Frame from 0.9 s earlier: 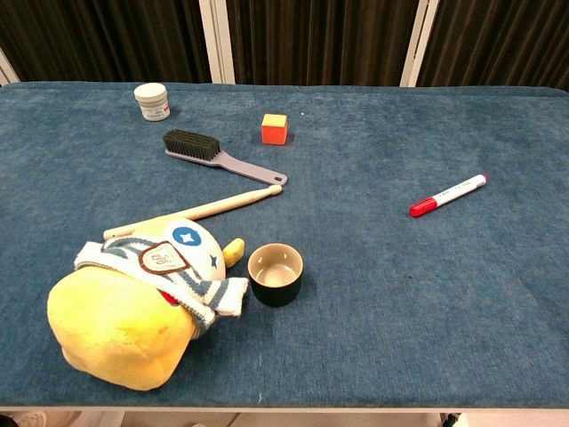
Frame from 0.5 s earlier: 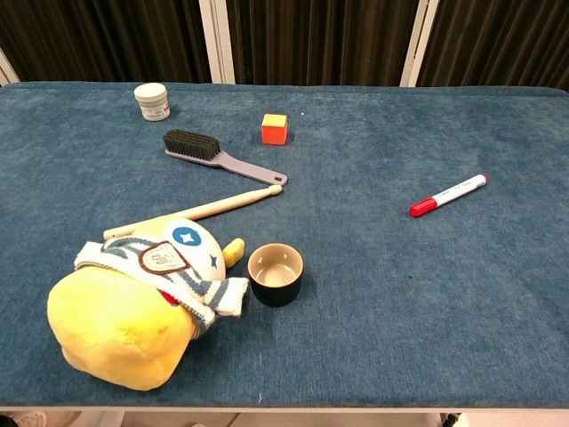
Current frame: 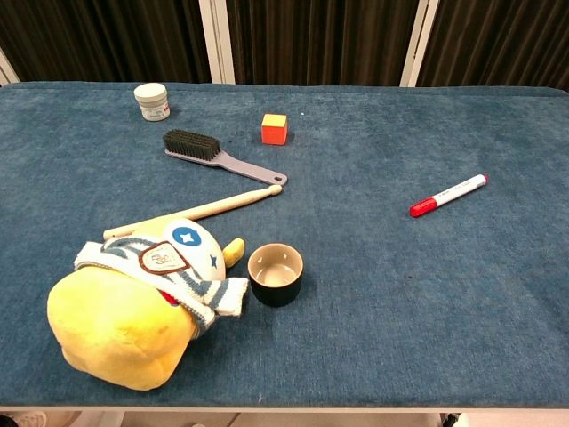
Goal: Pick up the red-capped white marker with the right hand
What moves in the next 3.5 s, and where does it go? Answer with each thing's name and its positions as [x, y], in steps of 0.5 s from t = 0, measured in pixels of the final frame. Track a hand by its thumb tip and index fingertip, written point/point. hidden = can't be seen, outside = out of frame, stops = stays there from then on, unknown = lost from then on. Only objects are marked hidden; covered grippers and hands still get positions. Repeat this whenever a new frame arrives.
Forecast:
red-capped white marker: [449, 196] [449, 196] [449, 196] [449, 196] [449, 196] [447, 190] [435, 160] [428, 142]
robot hand: outside [567, 161]/[532, 128] [507, 187]/[479, 160] [484, 196]/[464, 174] [466, 200]/[453, 183] [459, 196]/[450, 181] [447, 166]/[439, 151] [439, 149]/[433, 133]

